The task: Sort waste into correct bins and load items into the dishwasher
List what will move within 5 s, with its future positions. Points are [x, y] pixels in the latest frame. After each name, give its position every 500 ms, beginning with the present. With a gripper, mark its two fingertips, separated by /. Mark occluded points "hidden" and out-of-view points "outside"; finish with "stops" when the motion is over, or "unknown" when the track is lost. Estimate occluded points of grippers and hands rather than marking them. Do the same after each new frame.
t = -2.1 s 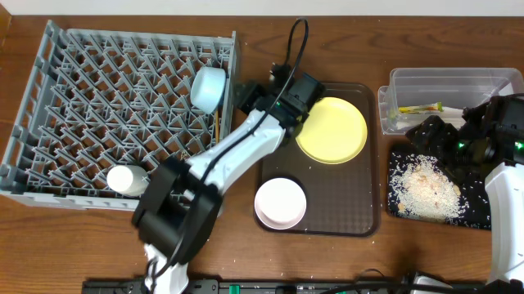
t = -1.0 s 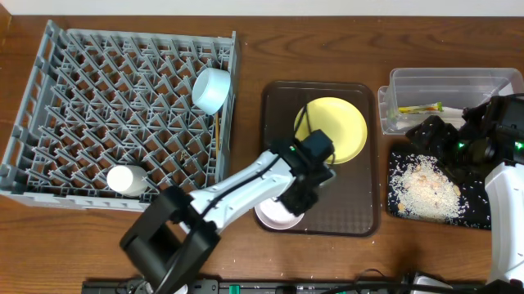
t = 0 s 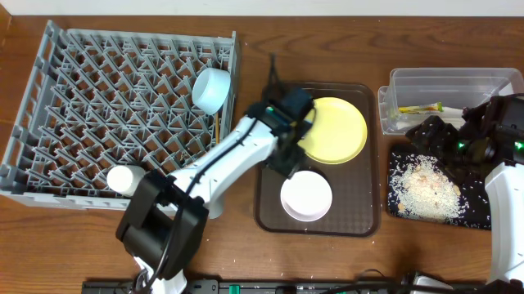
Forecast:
pale pink bowl: [306, 196] [309, 198] [288, 167] [267, 136] [211, 130] [166, 132] [176, 138] [189, 146] [197, 150] stops
robot's left gripper: [272, 159]/[292, 171] [291, 186]/[299, 191] [292, 188]/[293, 188] [258, 144]/[259, 144] [145, 116]/[147, 116] [151, 124]/[152, 124] [168, 130]/[169, 130] [184, 141]/[194, 146] [254, 134]/[274, 138] [278, 116]/[297, 116] [281, 125]/[300, 126]

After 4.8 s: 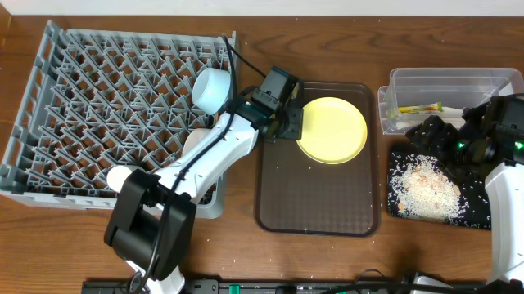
yellow plate: [331, 130] [331, 132] [331, 135] [332, 135] [332, 135] [334, 130] [335, 126] [325, 133] [337, 127] [328, 131] [273, 118]
robot's left gripper: [281, 123]/[301, 125] [273, 119]/[293, 121] [257, 121]/[278, 122] [256, 122]/[278, 123] [256, 121]/[278, 122] [253, 121]/[282, 123] [291, 121]/[318, 124] [306, 131]/[330, 135] [295, 128]/[320, 132] [303, 130]/[309, 131] [263, 116]/[267, 117]
robot's right gripper: [408, 133]/[436, 161] [379, 126]/[399, 143] [337, 152]/[346, 157] [332, 155]/[343, 160] [339, 157]/[356, 168] [350, 161]/[350, 161] [366, 136]/[366, 136] [360, 136]/[360, 136] [380, 132]/[380, 132] [348, 132]/[348, 132] [370, 132]/[384, 138]

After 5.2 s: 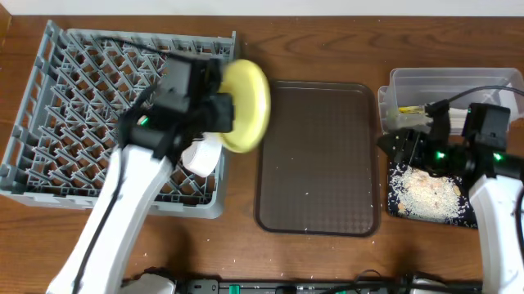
yellow plate: [243, 106] [200, 103] hidden hidden [185, 119] stops
robot's left gripper: [214, 105]/[219, 105] [157, 95]/[162, 97] [163, 98]/[167, 100] [152, 102]/[187, 112] [166, 100]/[209, 101] [169, 102]/[214, 102] stops
robot's right gripper: [380, 141]/[401, 149] [388, 136]/[415, 147] [387, 136]/[416, 147] [389, 132]/[417, 142] [364, 112]/[394, 110] [327, 130]/[355, 118] [345, 155]/[380, 114] [346, 190]/[383, 158] [359, 179]/[403, 162] stops

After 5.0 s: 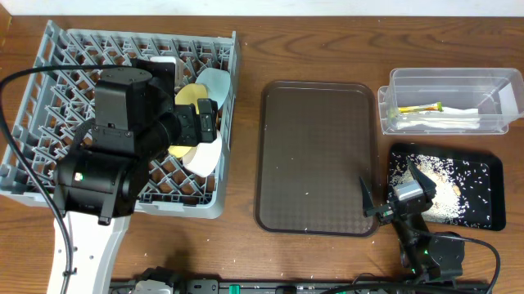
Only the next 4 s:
robot's left gripper: [167, 104]/[214, 104] [128, 116]/[177, 113] [113, 163]/[161, 157] [137, 164]/[178, 160] [144, 169]/[183, 165] stops

